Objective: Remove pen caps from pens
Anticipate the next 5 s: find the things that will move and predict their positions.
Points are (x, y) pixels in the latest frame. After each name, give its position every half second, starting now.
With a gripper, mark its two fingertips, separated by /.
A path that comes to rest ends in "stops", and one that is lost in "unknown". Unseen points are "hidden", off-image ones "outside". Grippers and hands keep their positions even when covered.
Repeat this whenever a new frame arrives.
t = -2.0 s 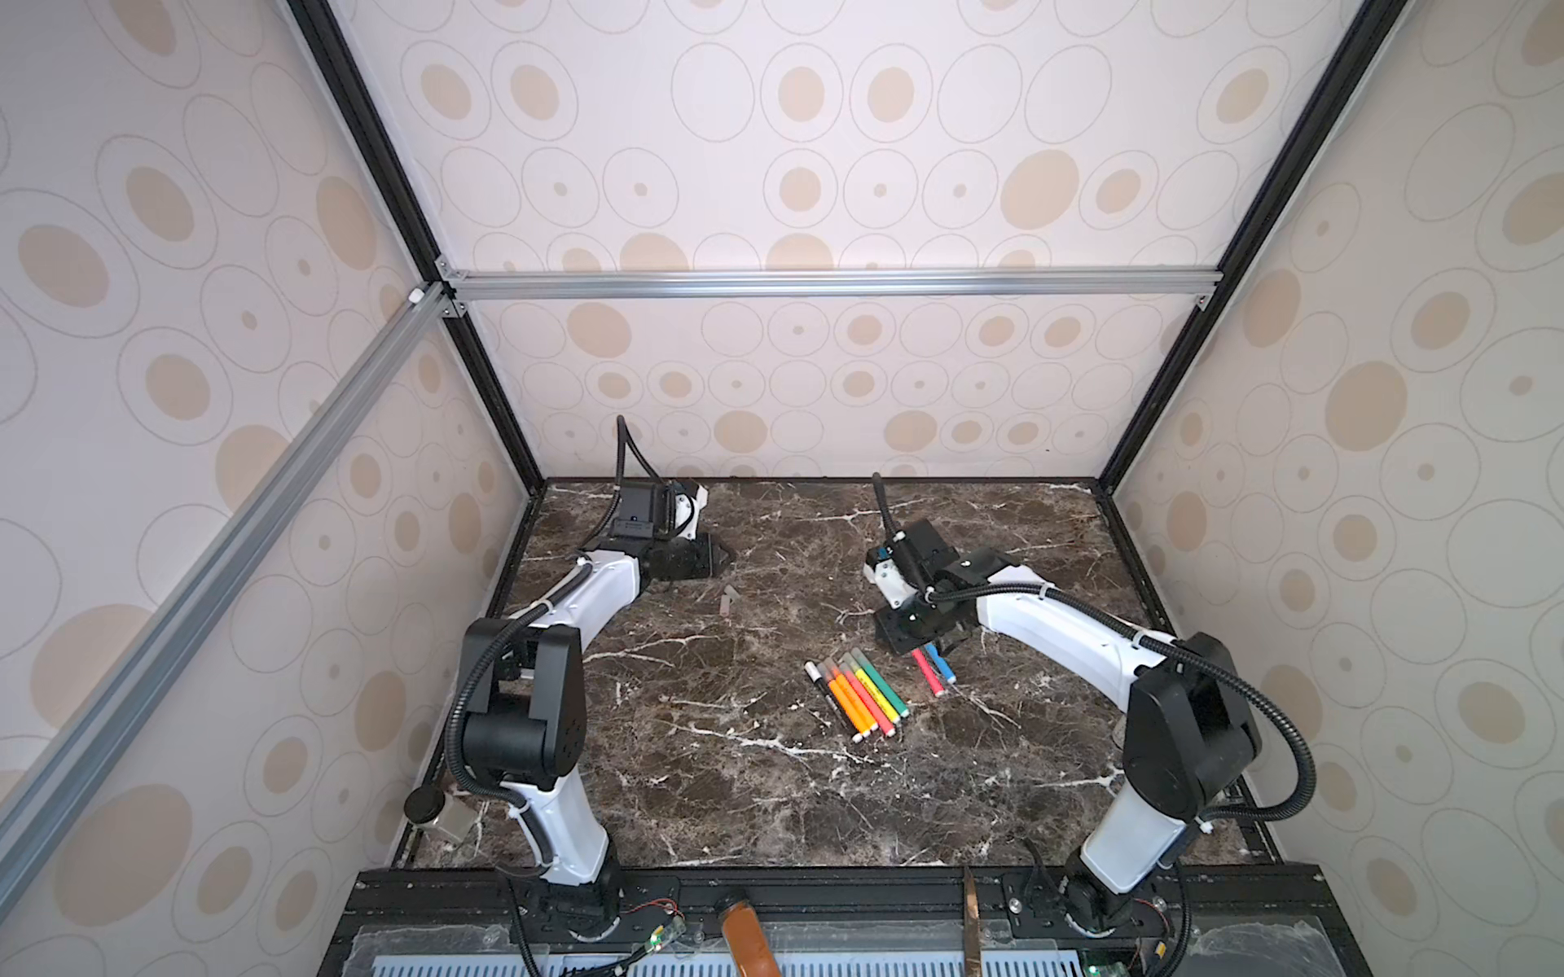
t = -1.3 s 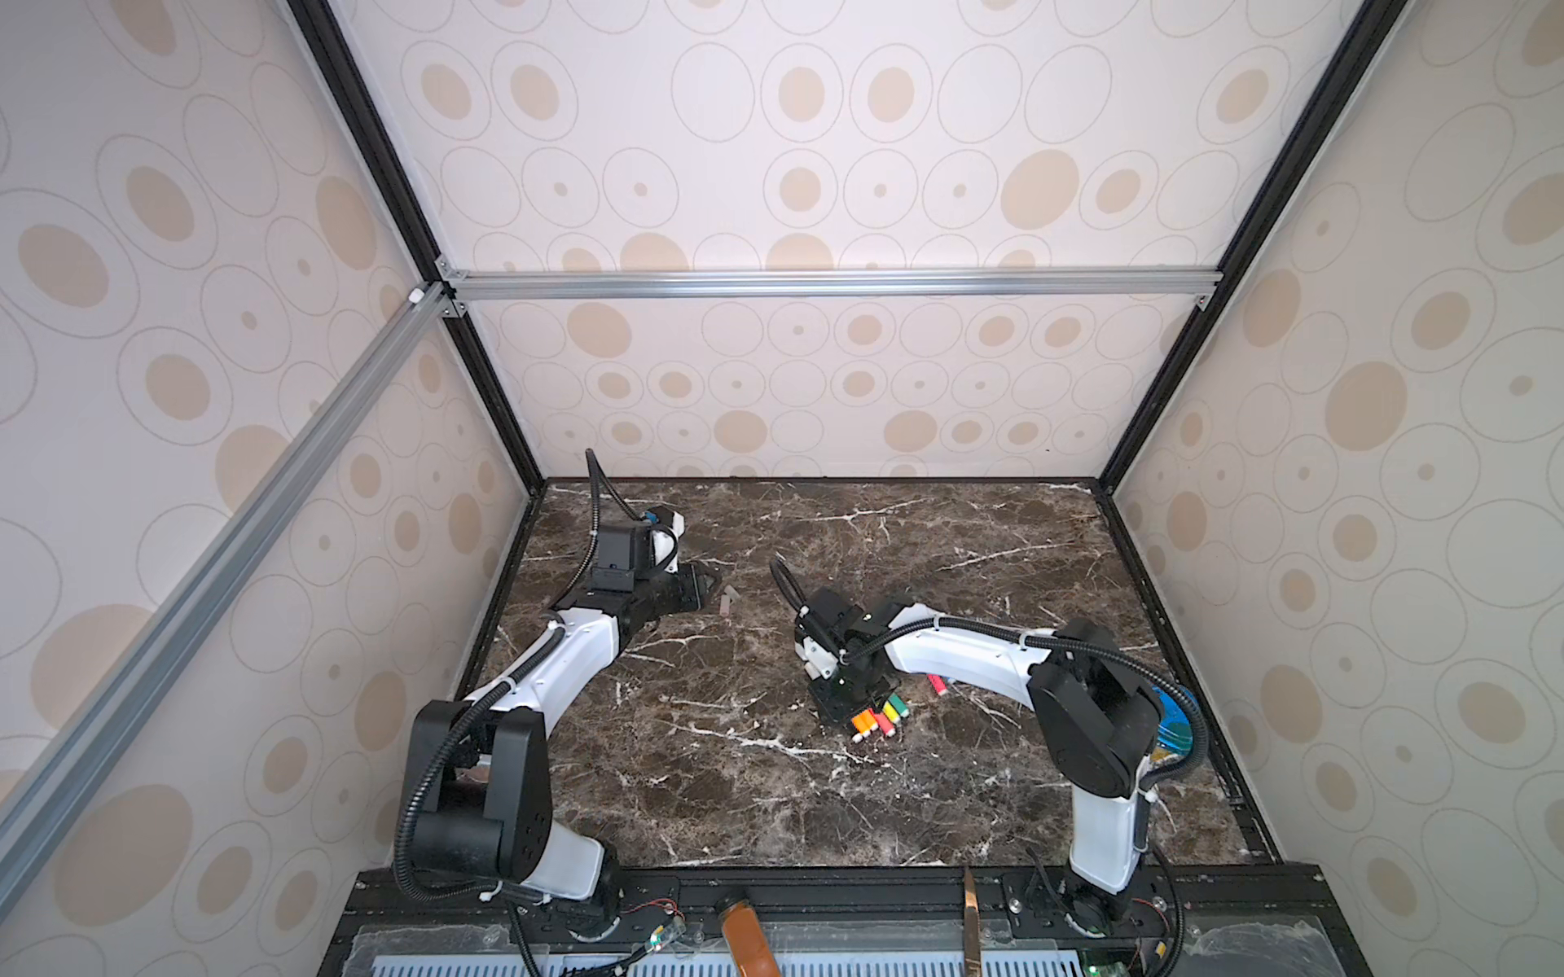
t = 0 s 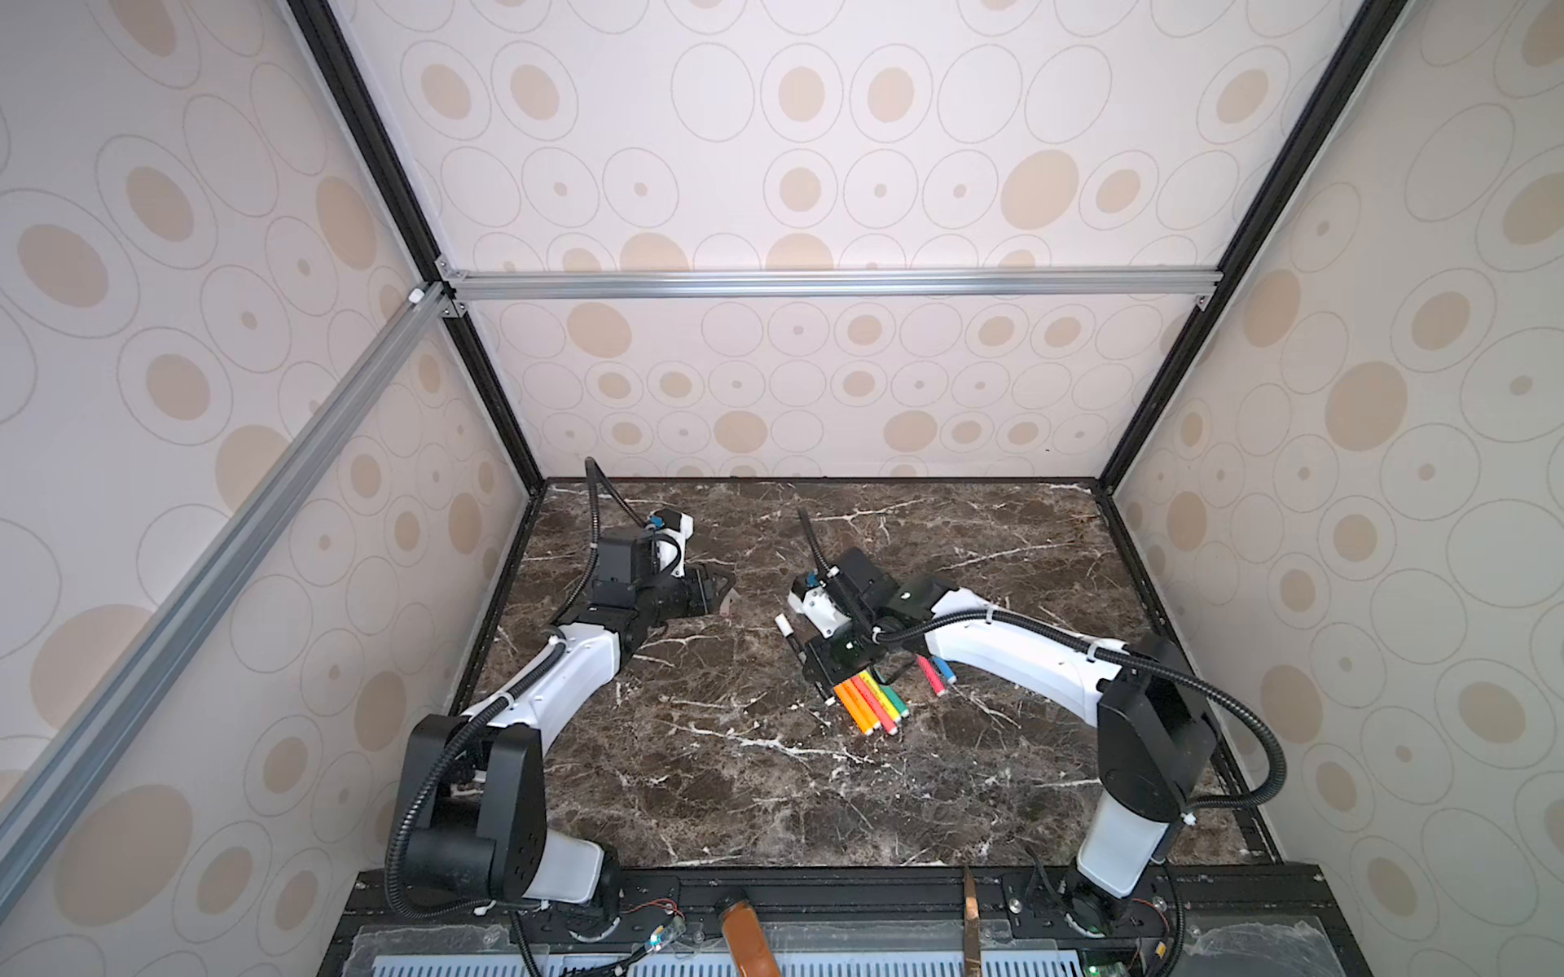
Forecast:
black pen: (806, 664) (809, 642) (809, 635) (806, 633) (804, 630) (802, 622) (802, 618) (806, 611) (806, 596) (804, 663) (819, 684)
white pen cap: (782, 623) (789, 603) (794, 594) (795, 590) (797, 586) (792, 578) (794, 574) (797, 566) (793, 550) hidden hidden
robot's left gripper: (718, 581)/(735, 579) (782, 585)/(794, 585) (780, 588)/(796, 587) (793, 586)/(801, 586) (798, 581)/(804, 581) (800, 575)/(806, 575) (799, 575)/(804, 575) (801, 565)/(808, 565) (793, 543)/(799, 542) (750, 450)/(757, 448) (699, 427)/(707, 426)
robot's right gripper: (805, 671)/(810, 668) (803, 646)/(808, 644) (805, 637)/(810, 635) (804, 636)/(809, 634) (799, 637)/(813, 632) (791, 636)/(799, 632) (788, 635)/(794, 633) (799, 632)/(804, 630) (801, 611)/(807, 610) (797, 666)/(803, 663) (823, 704)/(828, 700)

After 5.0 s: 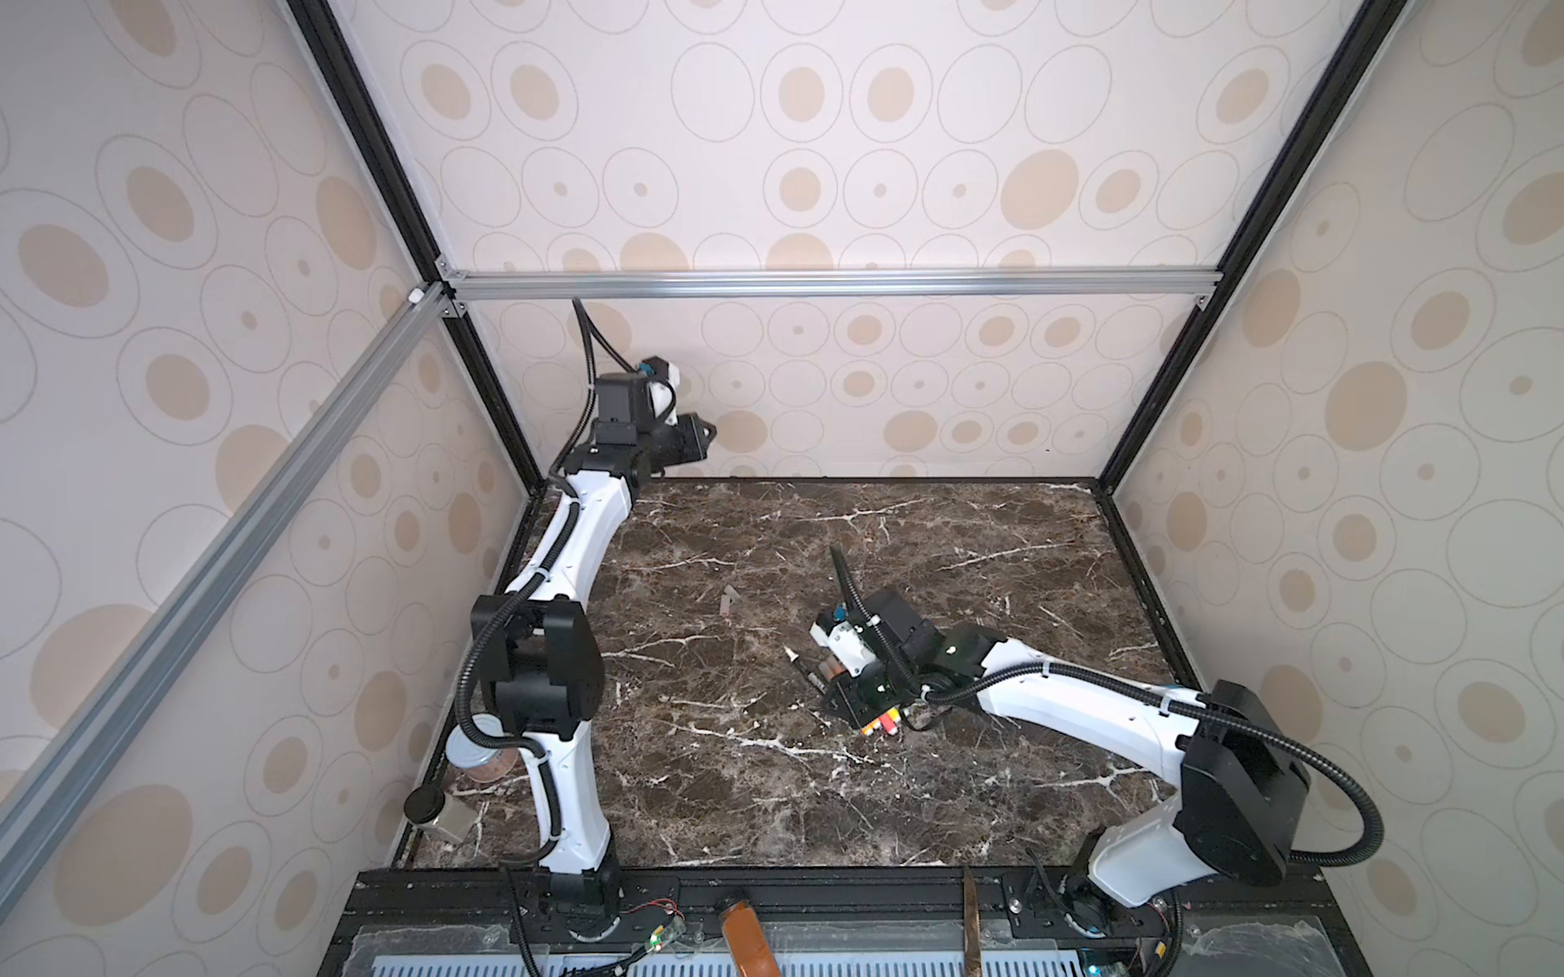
black pen: (819, 684) (897, 640) (909, 662) stops
robot's left gripper: (699, 427)/(707, 426) (691, 577)/(699, 575) (698, 591)/(705, 589) (698, 591)/(705, 589) (698, 594)/(706, 592) (708, 608)/(715, 606) (713, 608)/(720, 606) (710, 603)/(723, 600) (704, 562)/(720, 559) (686, 545)/(704, 541) (683, 548)/(702, 545)
robot's right gripper: (823, 703)/(828, 700) (898, 652)/(904, 650) (912, 672)/(918, 671) (916, 681)/(923, 679) (920, 685)/(936, 681) (922, 665)/(938, 661) (922, 663)/(938, 659) (910, 659)/(926, 654) (864, 684)/(879, 677) (847, 697)/(862, 689) (835, 702)/(850, 694)

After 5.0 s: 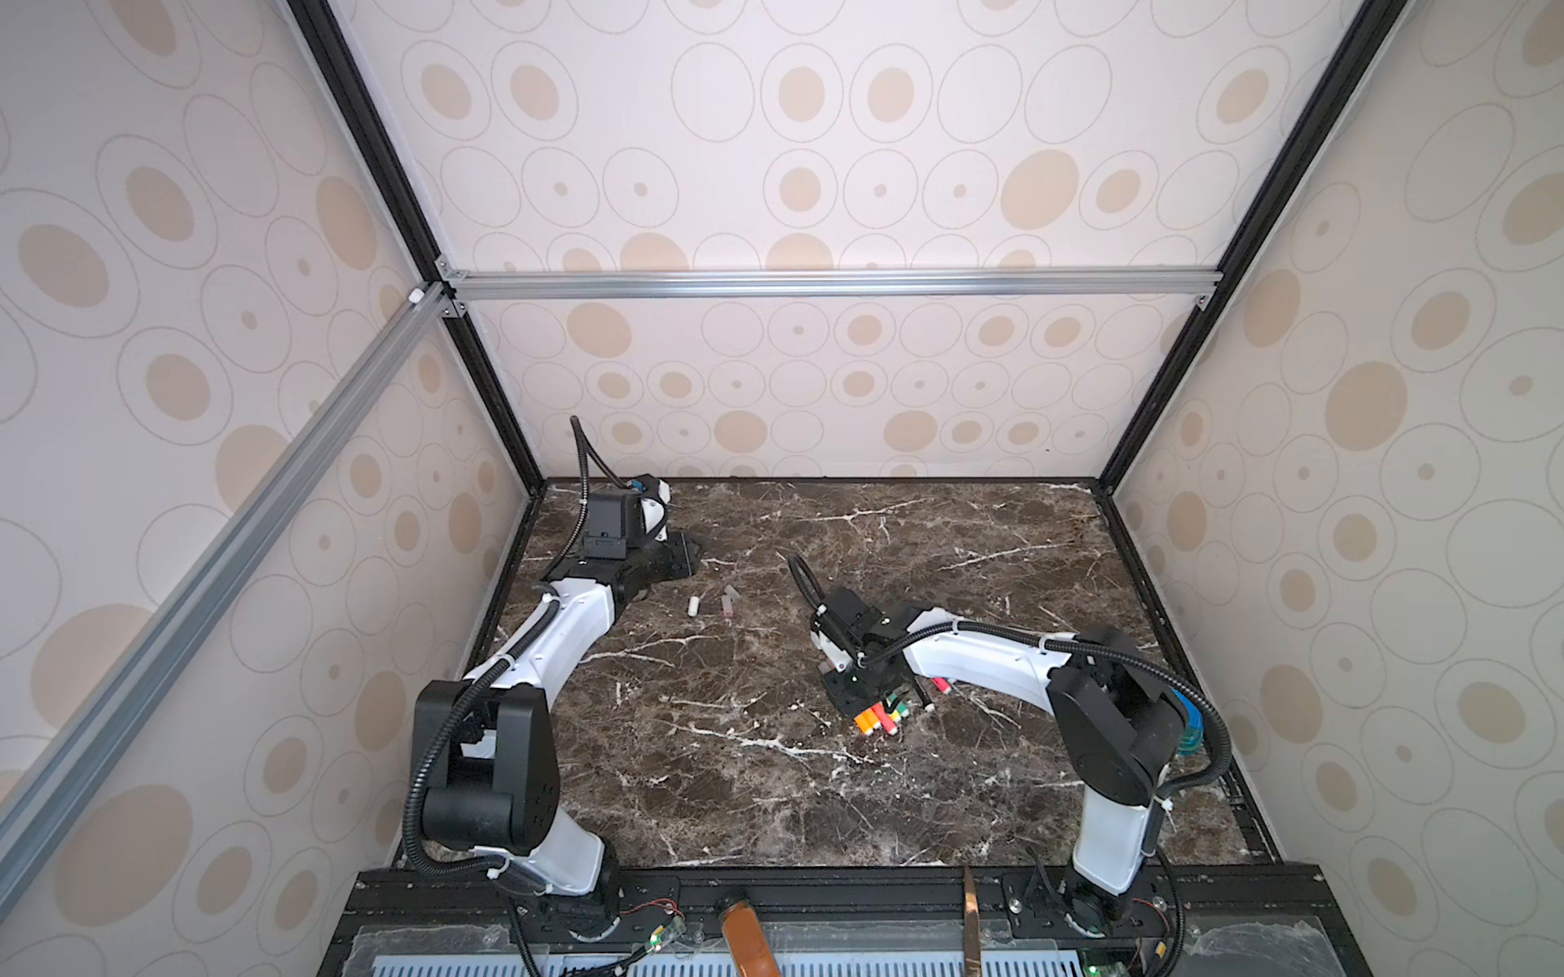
orange highlighter: (848, 699) (843, 702) (833, 696) (811, 665) (804, 650) (804, 646) (804, 643) stops
translucent highlighter cap: hidden hidden (809, 667) (791, 633) (785, 616) (788, 611) (789, 607) stops
robot's left gripper: (683, 549)/(702, 545) (683, 551)/(703, 548) (695, 571)/(712, 568) (760, 607)/(773, 605) (777, 608)/(791, 606) (795, 604)/(800, 604) stops
robot's right gripper: (835, 703)/(850, 695) (838, 707)/(846, 703) (828, 702)/(833, 698) (804, 667)/(810, 664) (802, 654)/(807, 651) (799, 650)/(804, 647) (790, 651)/(803, 644) (791, 645)/(797, 642) (788, 644)/(793, 641) (783, 641)/(789, 638) (790, 644)/(801, 639)

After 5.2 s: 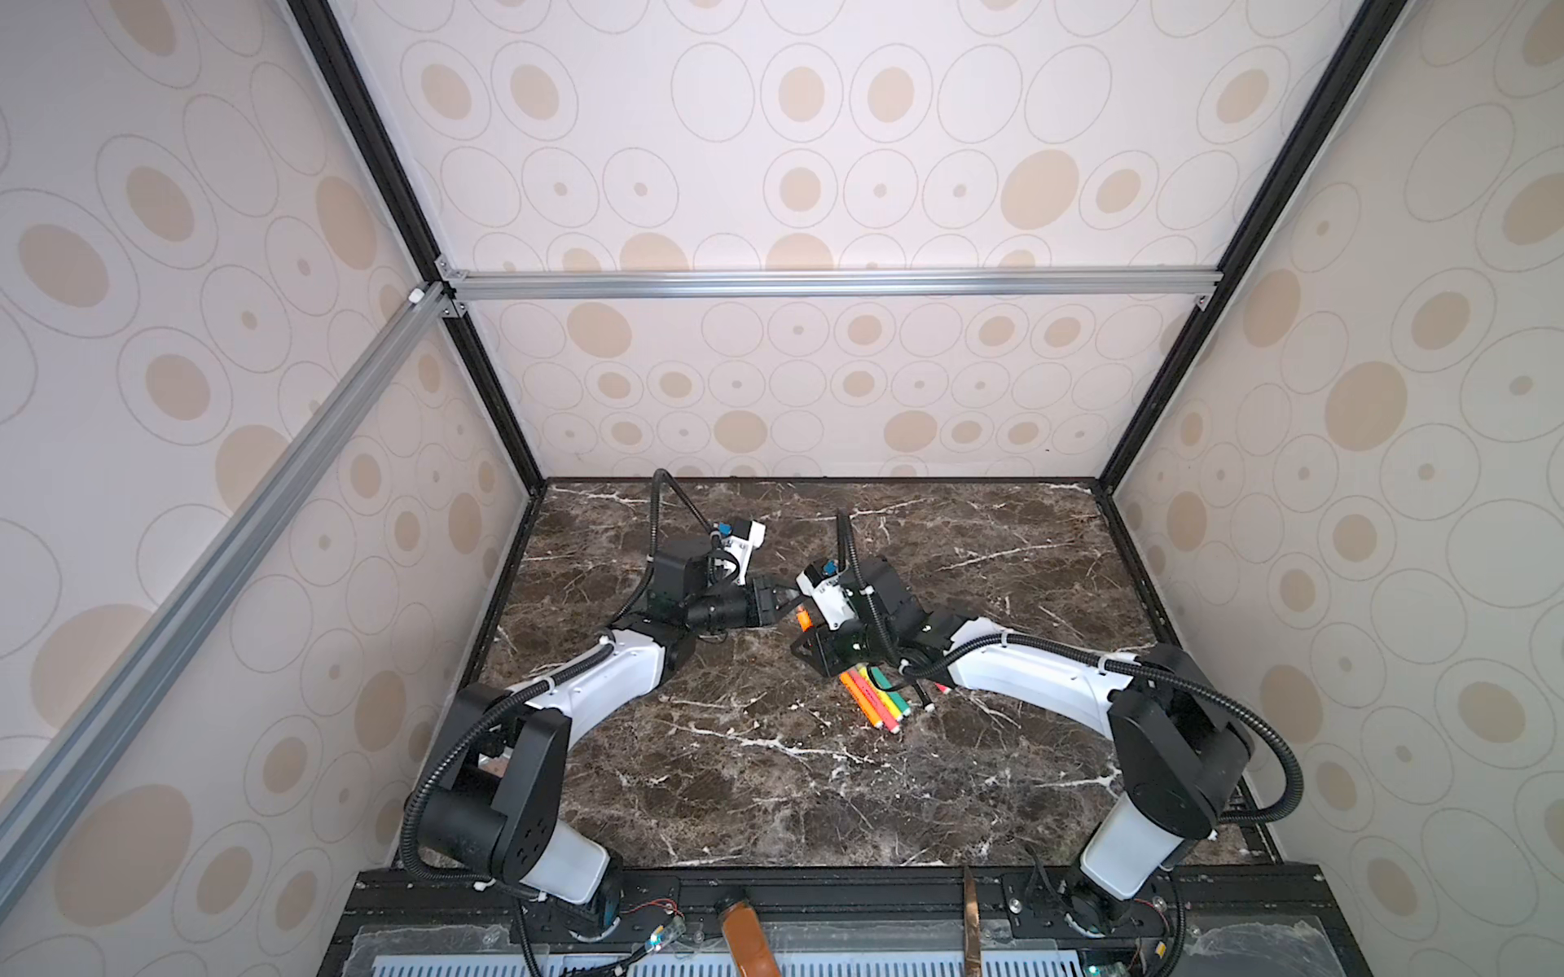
orange highlighter: (811, 633) (814, 630) (813, 630) (811, 628) (814, 631) (830, 644) (853, 688) (879, 674) (901, 664) (907, 674) (909, 681)
translucent highlighter cap: (797, 598) (802, 596) (794, 593) (794, 591) (797, 591) (793, 562) (728, 457) hidden hidden hidden hidden
robot's left gripper: (802, 592)/(807, 592) (807, 591)/(812, 590) (803, 586)/(808, 586) (803, 586)/(808, 585) (802, 585)/(806, 584) (816, 576)/(820, 575) (724, 437)/(729, 435) (691, 498)/(698, 496) (677, 536)/(684, 534) stops
robot's right gripper: (793, 644)/(803, 639) (799, 645)/(804, 642) (800, 630)/(807, 625) (793, 629)/(802, 623) (797, 627)/(801, 624) (815, 627)/(820, 624) (841, 702)/(846, 699) (884, 653)/(890, 651) (890, 662)/(896, 659) (896, 671)/(903, 669) (896, 673)/(912, 667)

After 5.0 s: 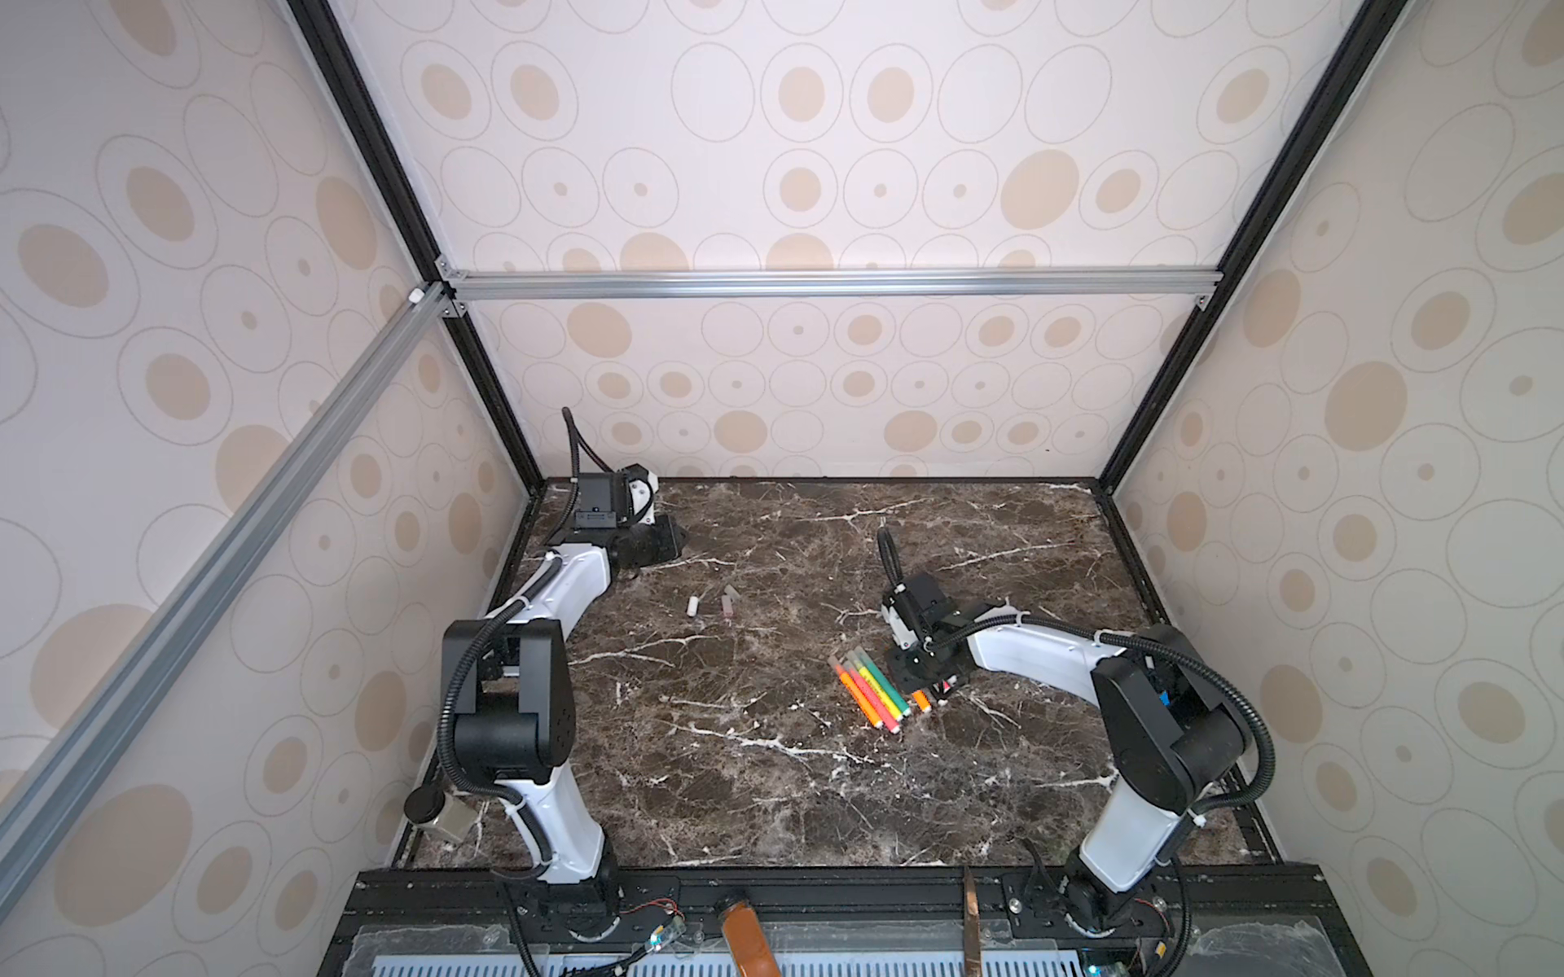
robot's left gripper: (678, 538)/(684, 536) (664, 588)/(671, 587) (669, 603)/(677, 602) (673, 610)/(681, 609) (675, 607)/(687, 606) (686, 607)/(699, 604) (671, 590)/(684, 589) (675, 610)/(686, 609) (683, 613)/(690, 613) (700, 605)/(709, 604) (688, 553)/(711, 550)
robot's right gripper: (896, 673)/(912, 667) (897, 646)/(914, 641) (899, 647)/(915, 641) (898, 647)/(914, 641) (890, 634)/(906, 628) (893, 642)/(909, 637) (892, 644)/(907, 638) (891, 644)/(907, 639) (892, 645)/(908, 640) (891, 646)/(907, 641) (884, 666)/(902, 659)

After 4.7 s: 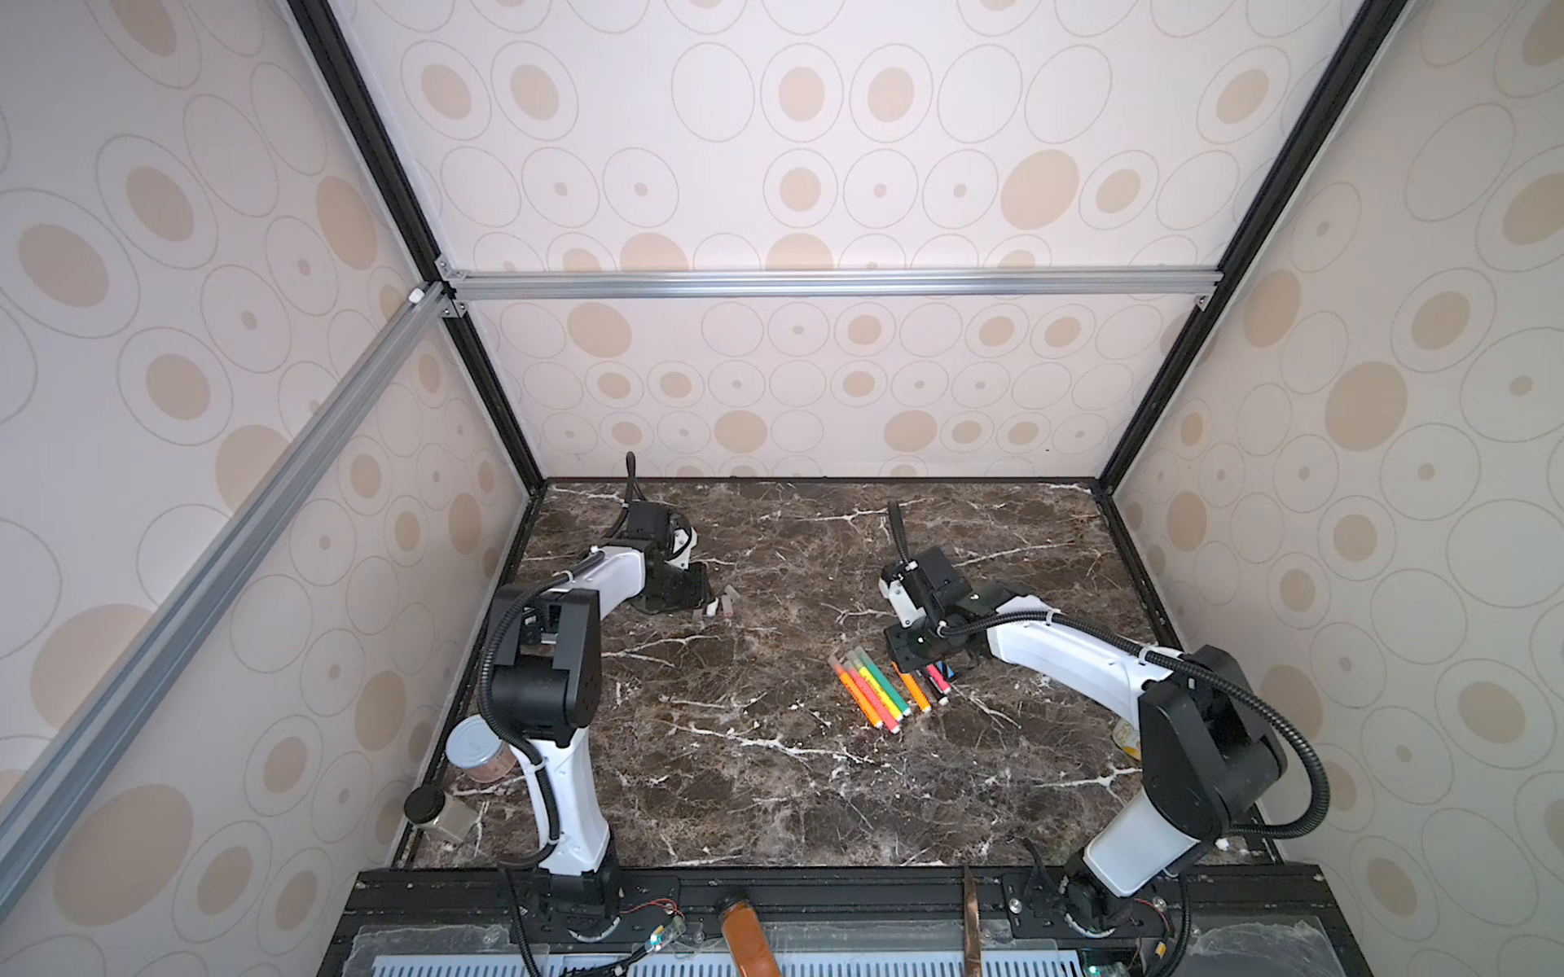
orange highlighter: (858, 694) (858, 694) (858, 694) (852, 696) (848, 699) (822, 665) (797, 638) stops
robot's left gripper: (700, 599)/(715, 597) (669, 525)/(721, 521) (665, 570)/(713, 556) (662, 568)/(709, 554) (662, 567)/(708, 553) (705, 601)/(735, 594) (757, 603)/(781, 602) (772, 600)/(786, 597) (784, 596)/(789, 595) (789, 595)/(794, 595) (794, 587)/(798, 586)
robot's right gripper: (889, 650)/(906, 644) (873, 669)/(891, 661) (850, 695)/(867, 685) (846, 698)/(861, 689) (844, 702)/(852, 697) (824, 676)/(830, 673) (792, 643)/(797, 640) stops

